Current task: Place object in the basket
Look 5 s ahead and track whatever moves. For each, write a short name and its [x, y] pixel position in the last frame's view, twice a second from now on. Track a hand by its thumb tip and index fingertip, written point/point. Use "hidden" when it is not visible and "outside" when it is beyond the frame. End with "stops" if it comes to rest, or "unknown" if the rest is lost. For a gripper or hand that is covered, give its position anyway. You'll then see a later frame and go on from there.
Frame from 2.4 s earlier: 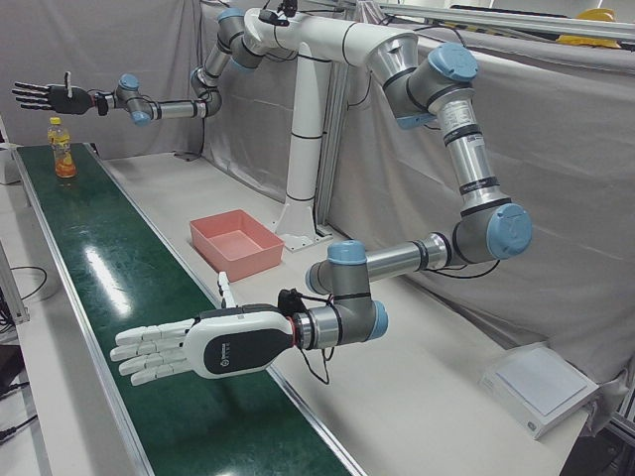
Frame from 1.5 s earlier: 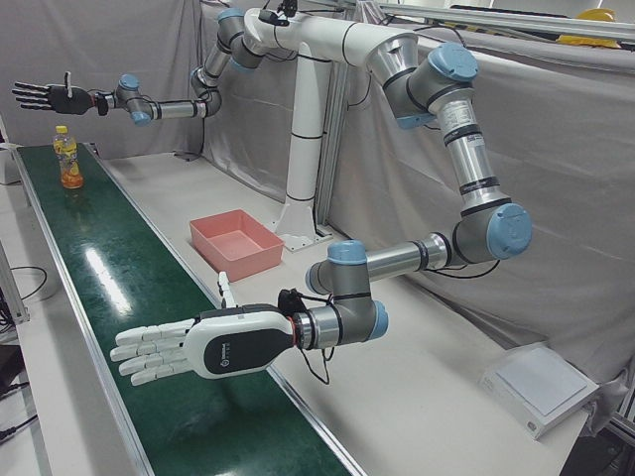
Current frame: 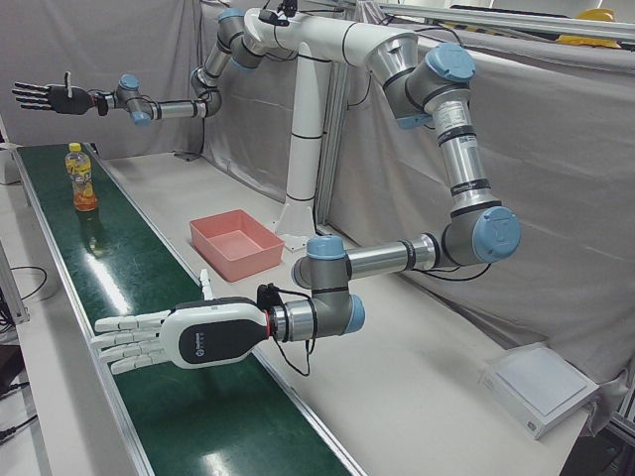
orange drink bottle with yellow cap: [80, 178] [85, 186] [91, 194] [97, 203] [103, 213] [109, 223] [116, 234] [124, 245] [132, 259] [140, 272] [152, 282]
right robot hand: [203, 271]/[96, 325] [199, 268]/[89, 319] [198, 266]/[88, 319] [194, 264]/[82, 314] [187, 261]/[75, 308] [182, 258]/[70, 302] [183, 258]/[70, 302] [184, 258]/[71, 302] [185, 256]/[73, 298] [185, 255]/[77, 293] [181, 256]/[112, 272]

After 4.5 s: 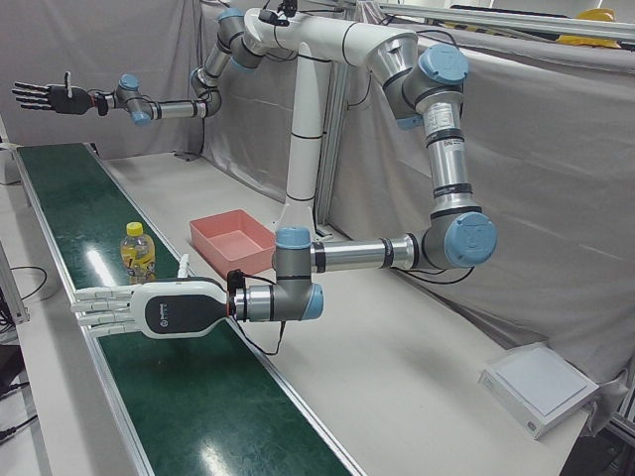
orange drink bottle with yellow cap: [140, 272] [151, 282] [162, 292] [166, 261] [172, 232] [193, 218] [213, 203] [231, 196] [242, 197] [248, 203] [249, 217]
right robot hand: [186, 255]/[75, 294] [181, 256]/[111, 273] [177, 257]/[146, 253] [179, 227]/[152, 222] [185, 199]/[159, 194] [203, 189]/[181, 183] [222, 179]/[203, 173] [240, 175]/[222, 168] [254, 175]/[225, 169] [266, 177]/[218, 172] [272, 178]/[214, 173]

